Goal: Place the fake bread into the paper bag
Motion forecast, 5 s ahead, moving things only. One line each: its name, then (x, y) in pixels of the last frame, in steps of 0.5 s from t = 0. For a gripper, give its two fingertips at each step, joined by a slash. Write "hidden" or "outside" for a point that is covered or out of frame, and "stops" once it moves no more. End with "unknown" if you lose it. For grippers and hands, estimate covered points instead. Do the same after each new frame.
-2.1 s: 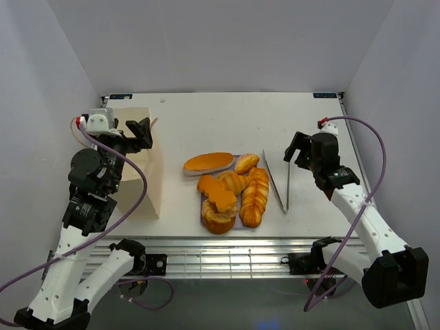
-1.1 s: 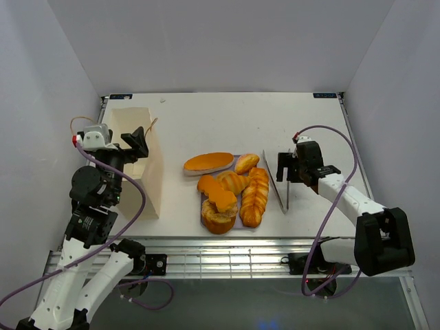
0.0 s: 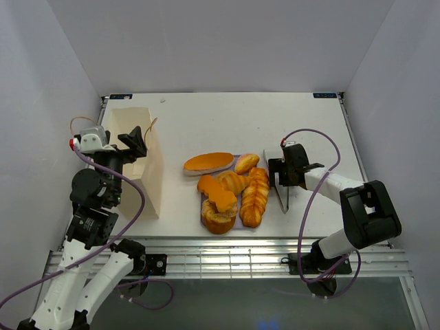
metal tongs: (280, 181) (284, 178) (286, 175) (287, 173) (280, 174) (272, 184) (269, 197) (264, 206) (260, 207) (257, 195) (253, 169)
small twisted orange bread: (217, 192) (217, 192) (217, 192) (217, 192) (217, 192) (217, 192) (217, 192) (216, 193) (213, 193) (209, 182) (201, 148)
robot's left gripper: (109, 130)/(138, 126) (108, 131)/(137, 127) (107, 131)/(136, 127) (107, 131)/(136, 127) (94, 122)/(125, 118) (77, 149)/(106, 140) (74, 164)/(103, 153) (67, 173)/(95, 160) (68, 172)/(96, 160) (70, 172)/(98, 161) (71, 178)/(98, 166)
robot's right gripper: (272, 182)/(292, 181) (276, 184)/(290, 183) (279, 174)/(294, 173) (279, 173)/(294, 171) (270, 177)/(284, 173) (264, 190)/(276, 185) (262, 203)/(271, 198) (256, 214)/(266, 208) (253, 211)/(258, 209) (250, 199)/(253, 197) (246, 170)/(249, 168)

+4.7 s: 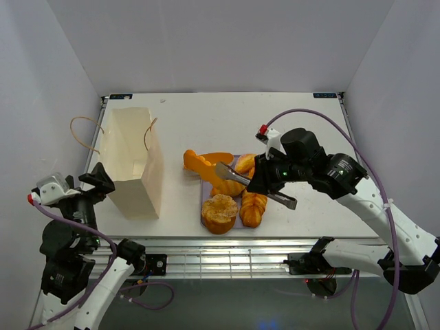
metal tongs: (254, 185) (252, 156) (237, 135) (218, 130) (205, 135) (199, 134) (199, 134) (216, 139) (226, 146) (236, 153) (244, 158)
small twisted orange bread: (205, 169) (197, 130) (177, 106) (152, 105) (135, 113) (137, 154) (143, 166) (144, 169) stops
robot's left gripper: (70, 174)/(98, 162) (70, 179)/(98, 167) (80, 179)/(107, 169) (85, 178)/(111, 169) (85, 178)/(111, 170) (85, 177)/(111, 170) (86, 177)/(112, 170) (83, 168)/(110, 158) (76, 161)/(104, 149) (89, 167)/(115, 158) (111, 162)/(113, 161)
robot's right gripper: (247, 188)/(251, 186) (245, 158)/(249, 156) (229, 130)/(233, 127) (213, 134)/(216, 131) (200, 142)/(203, 139) (193, 144)/(199, 137) (192, 143)/(199, 135) (209, 147)/(216, 139) (223, 154)/(231, 147) (230, 160)/(238, 153) (236, 163)/(246, 157)

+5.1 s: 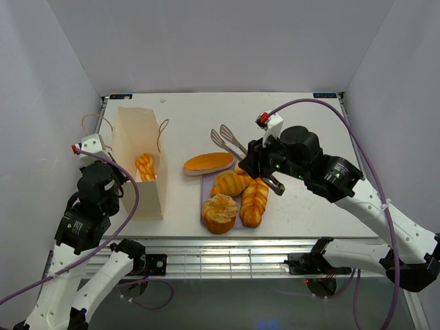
metal tongs: (245, 159) (259, 170) (265, 189) (263, 202) (260, 211) (259, 213) (258, 210) (258, 201) (257, 191) (255, 185) (249, 160)
paper bag: (140, 163) (142, 162) (142, 161) (143, 160) (146, 160) (147, 159) (147, 159) (148, 159) (148, 159) (149, 159) (153, 158)
small twisted orange bread: (146, 169) (147, 168) (147, 167) (149, 167) (153, 166) (153, 166) (154, 166) (155, 166) stops
round sesame-topped bread: (219, 214) (219, 214) (219, 214) (219, 214) (219, 214) (219, 214) (220, 211) (220, 204) (222, 190) (217, 182) (206, 152)
croissant with flat tan underside: (230, 184) (230, 184) (230, 184) (230, 184) (230, 184) (230, 184) (230, 183) (230, 181) (229, 187) (225, 207) (222, 205)
robot's left gripper: (112, 161)/(112, 161) (116, 157)/(116, 157) (117, 155)/(117, 155) (116, 158)/(116, 158) (118, 157)/(118, 157) (119, 158)/(119, 158) (119, 157)/(119, 157) (119, 157)/(119, 157) (121, 157)/(121, 157) (121, 157)/(121, 157) (127, 154)/(127, 154)
robot's right gripper: (239, 163)/(248, 157) (253, 174)/(261, 171) (260, 193)/(269, 189) (255, 210)/(263, 205) (253, 216)/(261, 210) (251, 218)/(260, 213) (252, 218)/(257, 215) (250, 203)/(253, 201) (250, 193)/(253, 191) (248, 187)/(251, 186) (242, 162)/(245, 160)

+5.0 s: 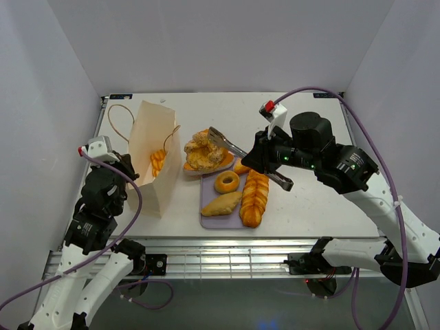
metal tongs: (249, 158) (252, 134) (238, 120) (221, 118) (211, 126) (206, 124) (214, 121) (243, 156) (259, 186) (278, 196) (282, 205)
round sesame-topped bread: (206, 150) (211, 119) (197, 107) (177, 110) (169, 123) (166, 144) (144, 175) stops
robot's left gripper: (128, 154)/(128, 154) (137, 151)/(137, 151) (144, 150)/(144, 150) (144, 150)/(144, 150) (142, 150)/(142, 150) (139, 150)/(139, 150) (135, 152)/(135, 152) (132, 150)/(132, 150) (129, 148)/(129, 148) stops
robot's right gripper: (242, 160)/(244, 159) (245, 135)/(248, 133) (233, 119)/(236, 117) (212, 120)/(215, 117) (206, 130)/(208, 128) (201, 133)/(208, 126) (207, 129)/(215, 122) (236, 158)/(246, 152) (251, 190)/(261, 186) (270, 197)/(282, 196) (273, 206)/(287, 205)

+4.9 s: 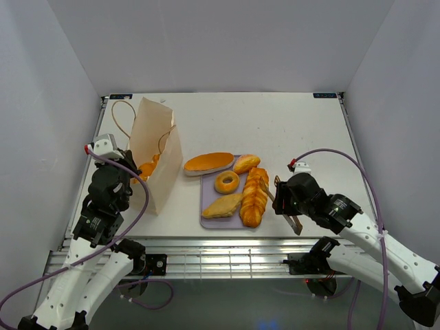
metal tongs: (283, 204) (279, 207) (276, 205) (275, 195) (274, 174) (247, 126) (216, 94) (189, 91) (182, 112) (182, 118) (184, 116)
long braided loaf: (254, 197) (254, 197) (252, 196) (250, 186) (244, 161) (213, 112) (178, 80) (150, 80) (144, 106) (144, 114) (150, 129)
robot's right gripper: (273, 205)/(287, 204) (270, 208)/(284, 207) (270, 208)/(277, 208) (268, 197)/(275, 196) (266, 174)/(273, 173) (240, 128)/(246, 126) (209, 98)/(215, 95) (185, 96)/(189, 93) (176, 115)/(180, 111) (179, 125)/(184, 120) (179, 125)/(187, 117)

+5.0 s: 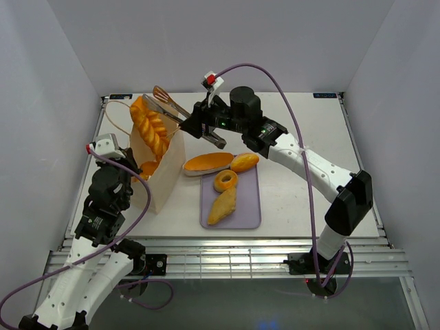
metal tongs: (184, 117) (194, 112) (225, 125) (255, 167) (271, 179) (272, 174) (270, 172) (268, 172) (266, 174) stops
long braided loaf: (149, 128) (163, 142) (169, 148) stops
robot's right gripper: (179, 125)/(187, 118) (185, 121)/(192, 114) (214, 121)/(223, 114) (252, 177)/(262, 173) (263, 182)/(275, 180) (263, 174)/(275, 175) (262, 171)/(273, 173) (261, 171)/(272, 174) (258, 174)/(269, 177) (259, 173)/(266, 176) (262, 176)/(268, 177)

